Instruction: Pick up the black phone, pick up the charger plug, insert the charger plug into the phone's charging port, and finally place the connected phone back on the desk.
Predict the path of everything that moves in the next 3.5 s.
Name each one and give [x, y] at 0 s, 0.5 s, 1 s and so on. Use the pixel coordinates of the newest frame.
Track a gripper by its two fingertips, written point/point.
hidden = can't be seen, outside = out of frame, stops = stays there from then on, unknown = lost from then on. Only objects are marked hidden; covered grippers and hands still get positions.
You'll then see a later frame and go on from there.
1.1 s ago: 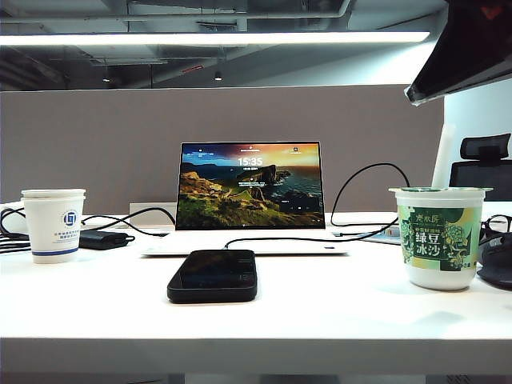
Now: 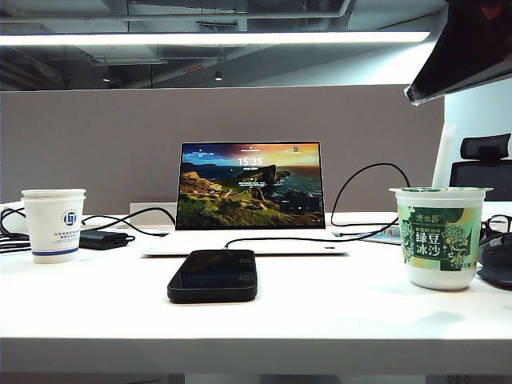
robot's right gripper: [413, 93]/[414, 93] [413, 93]/[414, 93] [472, 124]/[474, 124] outside outside outside outside outside

